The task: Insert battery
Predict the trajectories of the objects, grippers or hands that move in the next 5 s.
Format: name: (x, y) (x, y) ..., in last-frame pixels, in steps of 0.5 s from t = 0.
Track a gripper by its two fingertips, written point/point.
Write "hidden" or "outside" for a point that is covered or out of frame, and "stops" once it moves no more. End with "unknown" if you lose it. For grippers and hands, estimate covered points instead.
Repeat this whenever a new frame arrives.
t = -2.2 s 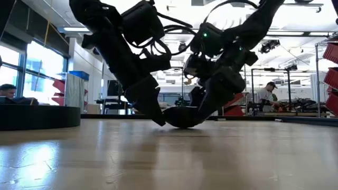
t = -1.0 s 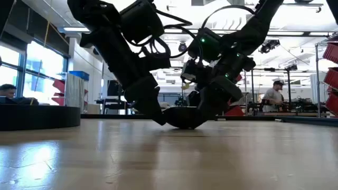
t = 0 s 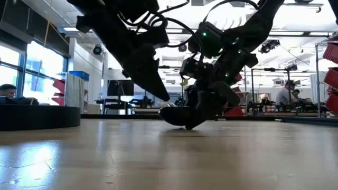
left gripper: (167, 101)/(169, 99) (171, 90)/(174, 87) (169, 94)/(172, 92) (169, 99)/(171, 97) (171, 102)/(173, 100) (171, 102)/(173, 100) (171, 104)/(173, 102) (171, 108)/(174, 106) (169, 89)/(171, 87) (156, 99)/(160, 94) (157, 114)/(166, 100)
right gripper: (188, 129)/(184, 117) (187, 129)/(184, 117) (187, 129)/(184, 117) (187, 129)/(184, 117) (187, 129)/(184, 117) (187, 129)/(184, 117) (187, 129)/(184, 117) (187, 129)/(184, 117) (187, 129)/(184, 117) (184, 127)/(183, 115) (181, 126)/(181, 113)

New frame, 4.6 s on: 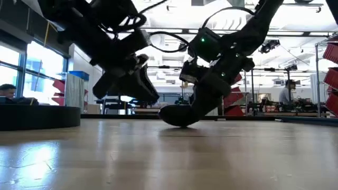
black computer mouse: (180, 116) (177, 112) (172, 106) (170, 101) (169, 100) (168, 96) (164, 84) (161, 72) (161, 79) (161, 93) (162, 89)
left gripper: (153, 103)/(158, 98) (158, 117)/(168, 100) (160, 117)/(165, 96) (162, 113)/(164, 91) (161, 109)/(163, 90) (161, 105)/(162, 87) (158, 91)/(161, 77) (155, 77)/(160, 66) (156, 83)/(164, 72) (155, 96)/(165, 87) (157, 90)/(166, 79)
right gripper: (183, 127)/(183, 115) (181, 126)/(181, 113) (178, 121)/(178, 106) (175, 114)/(176, 102) (174, 111)/(176, 99) (175, 103)/(176, 91) (176, 87)/(173, 74) (176, 71)/(170, 56) (172, 82)/(163, 69) (169, 98)/(162, 83) (166, 102)/(162, 79)

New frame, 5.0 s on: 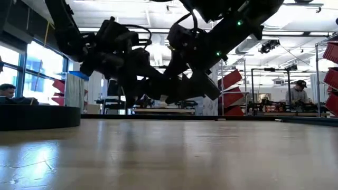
black computer mouse: (162, 89) (163, 89) (164, 89) (165, 90) (170, 96) (167, 110) (167, 117) stops
left gripper: (157, 90)/(166, 79) (157, 91)/(166, 79) (157, 91)/(165, 79) (157, 93)/(164, 76) (153, 77)/(156, 65) (138, 60)/(138, 50) (132, 48)/(128, 36) (132, 37)/(126, 24) (132, 24)/(126, 15) (132, 11)/(126, 7) (132, 0)/(127, 0)
right gripper: (166, 102)/(162, 79) (166, 101)/(162, 79) (166, 101)/(163, 79) (166, 102)/(165, 83) (170, 103)/(171, 91) (164, 117)/(168, 107) (163, 124)/(167, 113) (163, 125)/(167, 114) (205, 93)/(211, 83) (258, 51)/(265, 43) (301, 18)/(309, 11)

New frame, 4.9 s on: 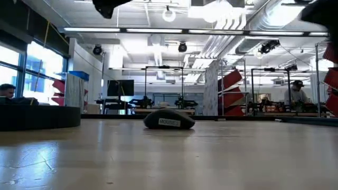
black TV remote: hidden hidden hidden hidden hidden hidden (285, 15) (236, 28) (186, 42) (184, 40) (182, 37)
left gripper: (132, 0)/(127, 0) outside outside outside outside (125, 24)/(119, 7) (134, 37)/(129, 21) (147, 51)/(147, 36) (159, 62)/(165, 48) (170, 61)/(175, 48) (180, 59)/(185, 48)
right gripper: (301, 18)/(309, 11) outside outside outside outside outside (256, 16)/(264, 0) (218, 28)/(222, 13) (180, 40)/(179, 26) (178, 38)/(178, 24) (176, 36)/(176, 23)

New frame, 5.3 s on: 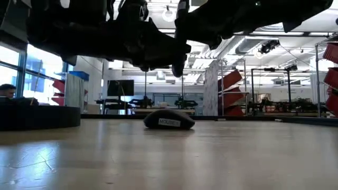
left gripper: (186, 58)/(191, 49) (187, 60)/(190, 51) (187, 61)/(190, 53) (184, 66)/(187, 59) (182, 71)/(184, 65) (181, 72)/(183, 67) (185, 54)/(188, 49) (185, 58)/(187, 52) stops

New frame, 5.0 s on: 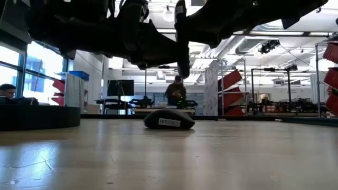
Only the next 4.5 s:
black TV remote: (182, 39) (182, 43) (182, 47) (179, 67) (170, 110) (162, 145) (161, 152) (159, 158) (157, 159) (154, 155)
left gripper: (186, 59)/(189, 52) (182, 63)/(185, 56) (178, 66)/(181, 60) (172, 69)/(175, 62) (164, 69)/(164, 60) (147, 68)/(145, 58) (95, 65)/(99, 52) (44, 62)/(53, 46) (36, 78)/(40, 63) (55, 107)/(49, 95)
right gripper: (176, 37)/(175, 25) (177, 42)/(178, 30) (179, 46)/(181, 35) (186, 59)/(189, 51) (201, 84)/(205, 82) (215, 105)/(218, 107) (221, 110)/(215, 105) (228, 115)/(213, 104) (232, 123)/(216, 110) (234, 133)/(222, 120)

